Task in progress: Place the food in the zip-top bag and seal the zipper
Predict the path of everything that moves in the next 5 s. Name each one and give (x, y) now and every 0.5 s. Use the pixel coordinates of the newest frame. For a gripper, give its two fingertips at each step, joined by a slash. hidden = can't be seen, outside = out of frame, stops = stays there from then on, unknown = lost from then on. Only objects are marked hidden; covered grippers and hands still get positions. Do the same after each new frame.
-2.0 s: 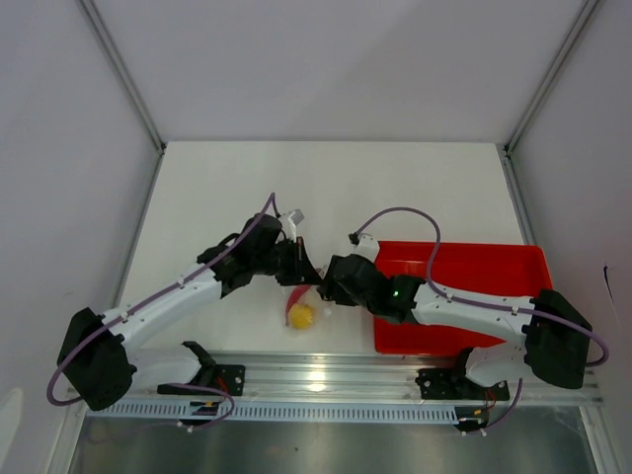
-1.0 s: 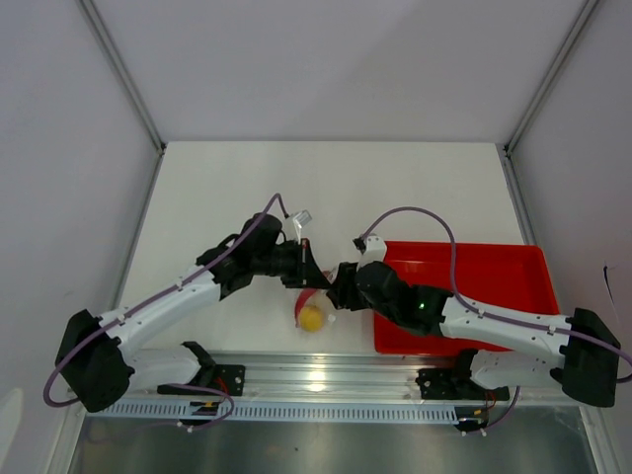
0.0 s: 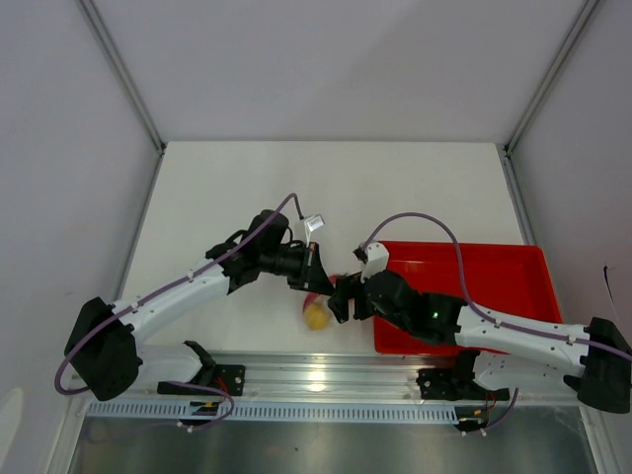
clear zip-top bag: (324, 299) (333, 306) (333, 299) (335, 292) (335, 290) (359, 302) (348, 310) (336, 318) stops
yellow lemon: (317, 316) (330, 328) (328, 322) (329, 314) (328, 310) (361, 327) (351, 336) (345, 342) stops
red chili pepper: (312, 299) hidden (323, 303) (325, 295) (324, 293) (350, 304) (337, 314) (325, 321) stops
pinkish-brown egg: (334, 282) hidden (336, 281) (338, 274) (338, 271) (356, 279) (345, 294) (334, 304) stops
white egg: hidden hidden (333, 301) hidden hidden hidden (347, 313) (339, 322) stops
robot's left gripper: (336, 293)/(336, 293) (334, 294)/(334, 294) (332, 284)/(332, 284) (333, 275)/(333, 275) (333, 273)/(333, 273) (312, 279)/(321, 278) (298, 272)/(316, 274) (298, 270)/(314, 273) (311, 282)/(321, 285) (320, 299)/(329, 303) (302, 276)/(319, 282)
robot's right gripper: (329, 301)/(355, 291) (323, 295)/(350, 285) (333, 308)/(355, 301) (325, 310)/(341, 306) (331, 303)/(331, 303) (359, 291)/(359, 291) (353, 310)/(353, 310) (348, 325)/(348, 325) stops

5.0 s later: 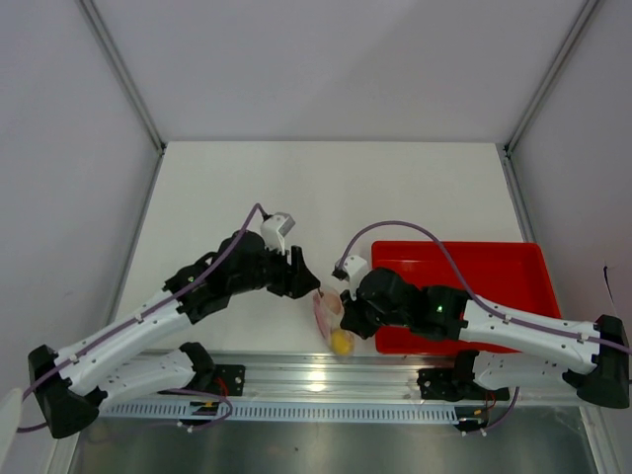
clear zip-top bag: (333, 321) (333, 333) (326, 357) (320, 371) (319, 372) (313, 371) (310, 364) (314, 355) (310, 353) (309, 336) (314, 330)
yellow lemon: (342, 342) (344, 353) (338, 378) (332, 390) (330, 391) (325, 388) (328, 376) (335, 358) (333, 354) (333, 330) (339, 323)
red chili pepper: (322, 322) (321, 334) (310, 357) (301, 376) (302, 379) (295, 379) (292, 373) (298, 361) (293, 359) (296, 344) (305, 342)
pinkish-brown egg: (331, 303) (330, 316) (321, 337) (313, 348) (308, 349) (300, 352) (294, 357) (296, 355) (298, 353) (302, 336) (307, 332)
white egg: (336, 321) (335, 334) (327, 357) (320, 367) (318, 368) (311, 369) (309, 367) (315, 356) (313, 354) (317, 334) (322, 329)
robot's left gripper: (302, 276)/(319, 282) (305, 283)/(322, 294) (314, 297)/(318, 323) (321, 318)/(316, 351) (326, 338)/(313, 370) (327, 342)/(314, 372) (322, 352)/(318, 362) (324, 351)/(324, 351) (322, 349)/(322, 349) (324, 324)/(324, 324) (325, 317)/(325, 317)
robot's right gripper: (344, 323)/(344, 323) (344, 334)/(344, 334) (338, 351)/(338, 351) (335, 367)/(335, 367) (328, 367)/(328, 367) (322, 363)/(322, 363) (326, 359)/(326, 359) (329, 349)/(329, 347) (334, 337)/(352, 310) (347, 329)/(368, 307) (335, 324)/(343, 308)

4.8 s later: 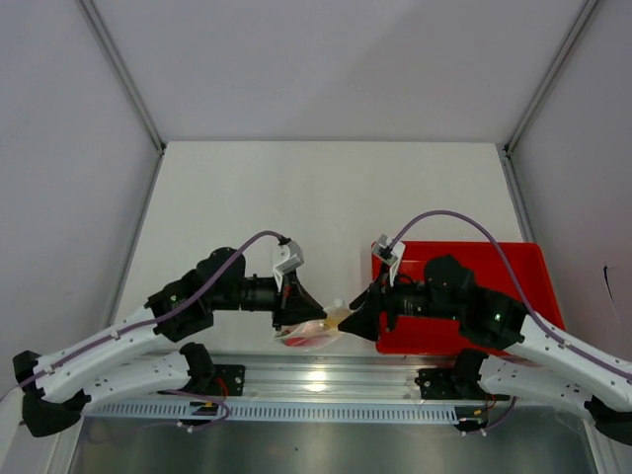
clear zip-top bag: (313, 327) (317, 333) (326, 334) (336, 337) (340, 346) (336, 350) (335, 348) (334, 348) (335, 344) (339, 346) (307, 345)
yellow lemon: (337, 321) (342, 326) (354, 330) (363, 336) (363, 347) (361, 352) (360, 350) (357, 349) (356, 346) (360, 348) (333, 339)
red chili pepper: (303, 340) (309, 346) (321, 348) (331, 351) (333, 360) (330, 364) (329, 362) (327, 362) (328, 357) (334, 358) (298, 353)
pinkish-brown egg: (306, 329) (307, 335) (313, 335) (317, 337) (316, 344) (314, 347) (312, 345) (310, 345) (310, 342) (313, 344) (293, 348)
white egg: (321, 326) (324, 332) (332, 334) (338, 337) (337, 344) (336, 349) (334, 347) (332, 346) (332, 343) (335, 345) (313, 345)
robot's left gripper: (327, 314)/(327, 314) (326, 318)/(326, 318) (328, 319)/(328, 319) (325, 320)/(326, 325) (325, 303)/(329, 328) (331, 306)/(334, 323) (331, 315)/(331, 324) (332, 319)/(332, 327) (333, 325)/(333, 325) (331, 326)/(331, 326) (320, 332)/(320, 332)
robot's right gripper: (338, 325)/(349, 306) (336, 320)/(340, 309) (333, 320)/(333, 320) (339, 318)/(339, 318) (333, 330)/(333, 330) (331, 333)/(331, 333) (330, 332)/(330, 332) (329, 331)/(329, 331) (329, 330)/(329, 330) (328, 328)/(328, 328) (336, 313)/(336, 313)

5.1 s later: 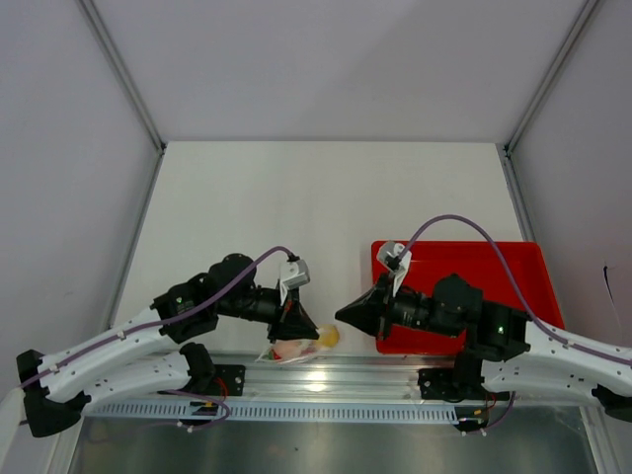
clear zip-top bag: (299, 345) (308, 344) (311, 365) (313, 366) (327, 357) (335, 351) (337, 352) (314, 355) (302, 354) (303, 357) (305, 366)
yellow lemon: (326, 337) (332, 341) (340, 370) (342, 372) (350, 362) (358, 352) (358, 352) (339, 356) (329, 355) (331, 358) (332, 373)
red chili pepper: (289, 352) (297, 350) (306, 379) (308, 382) (323, 370) (332, 362) (336, 365) (312, 364) (300, 363) (301, 367) (298, 377)
pinkish-brown egg: (288, 349) (289, 345) (295, 361) (296, 362) (304, 354) (311, 351) (312, 351) (292, 352) (282, 353) (284, 356) (287, 359)
white egg: (307, 345) (309, 345) (315, 365) (317, 367) (325, 357) (332, 350) (333, 351) (314, 352) (303, 353) (306, 356) (307, 365)
robot's left gripper: (319, 334)/(319, 334) (319, 334)/(319, 334) (319, 340)/(319, 340) (320, 342)/(320, 342) (321, 338)/(321, 338) (322, 335)/(322, 335) (315, 335)/(315, 335) (313, 340)/(313, 340) (310, 345)/(310, 345) stops
robot's right gripper: (335, 313)/(335, 313) (330, 351)/(341, 320) (322, 358)/(327, 337) (314, 357)/(315, 346) (314, 349)/(314, 349) (322, 334)/(322, 334) (322, 332)/(322, 332) (318, 349)/(319, 338) (321, 345)/(323, 334) (315, 345)/(315, 336) (309, 358)/(309, 353)

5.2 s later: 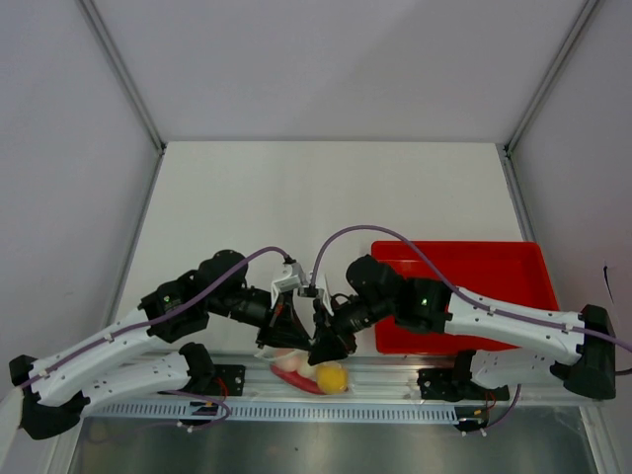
clear zip-top bag: (305, 369) (308, 370) (327, 354) (321, 348) (299, 359) (299, 360) (299, 359) (305, 350) (314, 343) (310, 350) (304, 364)
yellow lemon: (332, 378) (331, 381) (348, 359) (347, 348) (326, 357) (327, 359) (329, 357) (333, 346) (338, 340) (334, 348) (332, 362)
red chili pepper: (297, 380) (299, 383) (318, 366) (316, 365) (294, 376) (294, 375) (295, 372) (302, 366) (310, 363) (306, 370) (300, 381)
pinkish-brown egg: (287, 359) (287, 361) (301, 348) (299, 350) (281, 360) (282, 360) (283, 359) (291, 352) (301, 345) (297, 352) (292, 362)
white egg: (307, 368) (307, 370) (322, 351) (321, 348) (303, 359) (304, 360) (306, 359) (311, 350) (319, 345) (314, 352) (311, 364)
robot's left gripper: (312, 345)/(312, 345) (311, 341)/(311, 341) (311, 334)/(311, 334) (301, 338)/(301, 338) (296, 348)/(296, 348) (296, 349)/(296, 349) (295, 349)/(295, 349) (300, 338)/(300, 338) (303, 333)/(303, 333) (297, 345)/(297, 345) (296, 350)/(296, 350)
robot's right gripper: (308, 362)/(308, 357) (306, 354)/(306, 354) (312, 336)/(312, 336) (332, 317)/(332, 317) (320, 333)/(323, 317) (311, 356)/(310, 343) (299, 353)/(299, 352) (308, 331)/(308, 331) (325, 314)/(325, 314) (326, 320)/(331, 307) (310, 349)/(308, 334)

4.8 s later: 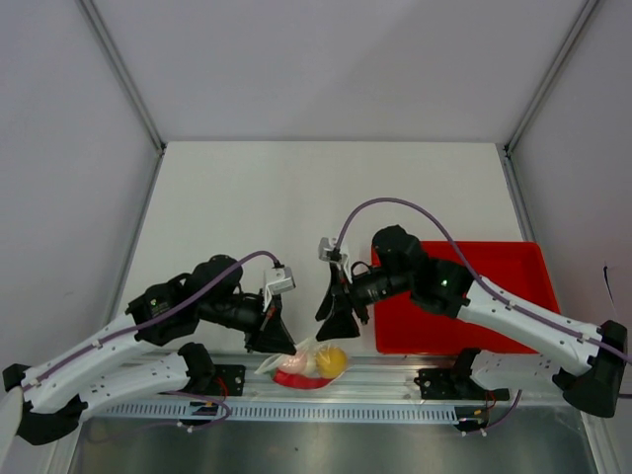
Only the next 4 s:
clear zip-top bag: (304, 363) (304, 365) (310, 355) (308, 345) (314, 342) (318, 335) (309, 317) (298, 293) (300, 291)
yellow lemon: (331, 361) (334, 364) (336, 352) (324, 341) (326, 338) (333, 333) (324, 324) (311, 299) (314, 299)
red chili pepper: (300, 381) (300, 381) (306, 371) (301, 359) (305, 353) (309, 347) (302, 333) (289, 299) (294, 292)
pinkish-brown egg: (292, 361) (291, 362) (298, 351) (304, 342) (311, 337) (308, 330) (297, 308) (292, 280) (297, 277)
white egg: (311, 363) (312, 365) (316, 354) (314, 343) (319, 338) (320, 333) (308, 317) (299, 290) (303, 289)
robot's left gripper: (296, 350)/(296, 350) (296, 351)/(296, 351) (298, 342)/(298, 342) (303, 331)/(303, 331) (293, 340)/(293, 340) (287, 333)/(292, 338) (261, 298)/(289, 312) (265, 299)/(288, 317) (268, 302)/(289, 320)
robot's right gripper: (316, 337)/(316, 319) (303, 353)/(302, 349) (303, 334)/(303, 334) (320, 317)/(320, 317) (328, 314)/(328, 314) (326, 314)/(326, 314) (316, 301)/(316, 301) (309, 270)/(312, 269) (316, 251)/(347, 242)

